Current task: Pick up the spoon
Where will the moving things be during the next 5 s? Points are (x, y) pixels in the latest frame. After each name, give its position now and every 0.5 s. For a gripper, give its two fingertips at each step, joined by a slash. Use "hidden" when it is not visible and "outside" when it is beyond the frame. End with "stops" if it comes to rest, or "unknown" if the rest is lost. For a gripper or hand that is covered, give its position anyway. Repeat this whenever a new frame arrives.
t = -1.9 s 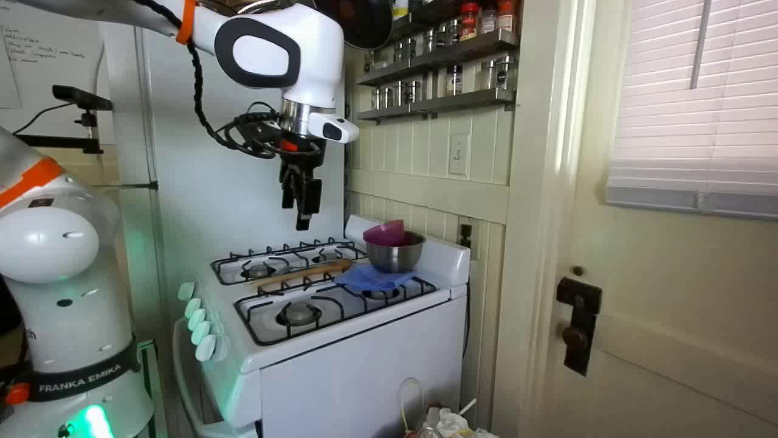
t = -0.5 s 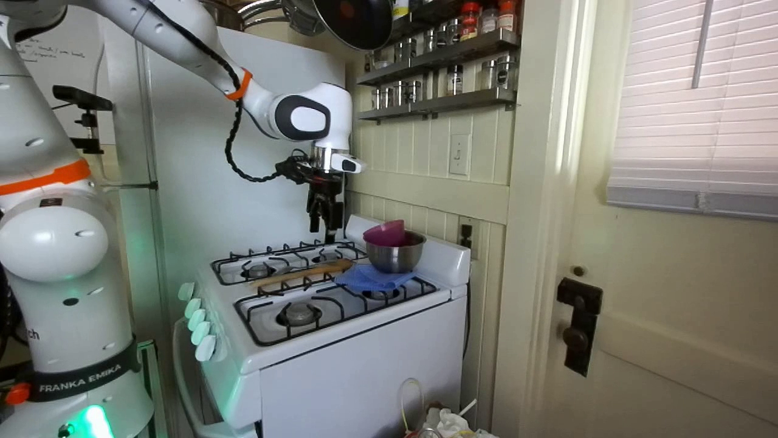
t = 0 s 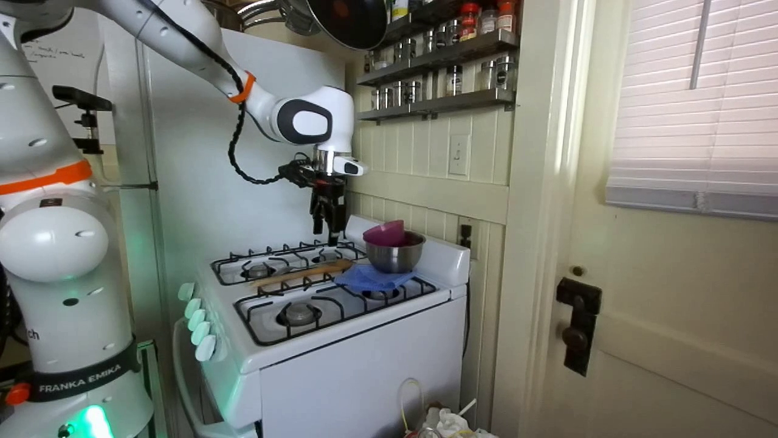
gripper: (333, 246)/(318, 235) (331, 260)/(316, 250) (334, 262)/(319, 253) (334, 264)/(319, 255) (327, 263)/(318, 256) (321, 266)/(315, 258) (321, 264)/(318, 256) (316, 263)/(313, 254) (311, 264)/(310, 253) (311, 266)/(312, 253) (316, 261)/(317, 249)

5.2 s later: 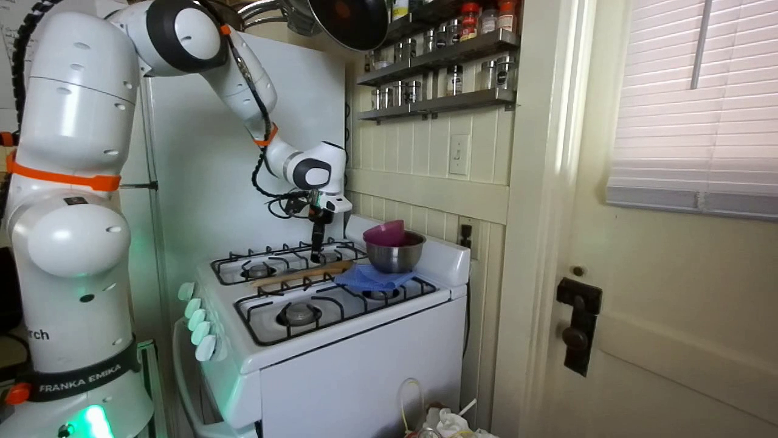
gripper: (315, 260)/(315, 248) (311, 268)/(310, 256) (316, 274)/(313, 264) (316, 272)/(315, 268) (316, 267)/(316, 266) (318, 254)/(317, 254) (318, 253)/(316, 250) (321, 258)/(313, 250) (330, 267)/(319, 258) (328, 264)/(316, 255) (323, 260)/(315, 252)

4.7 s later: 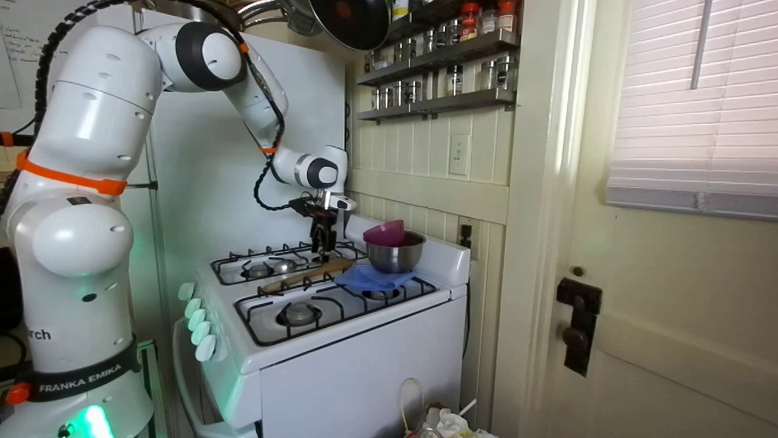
metal spoon: (300, 265) (298, 265) (297, 265) (297, 265) (297, 265) (297, 265) (297, 265) (298, 265) (299, 264) (300, 260) (304, 246)
gripper: (325, 262)/(315, 253) (320, 262)/(314, 253) (317, 263)/(313, 254) (316, 263)/(312, 254) (314, 261)/(311, 253) (314, 266)/(312, 258) (316, 266)/(314, 258) (317, 268)/(316, 262) (318, 266)/(318, 265) (319, 265)/(319, 264) (322, 246)/(322, 245)

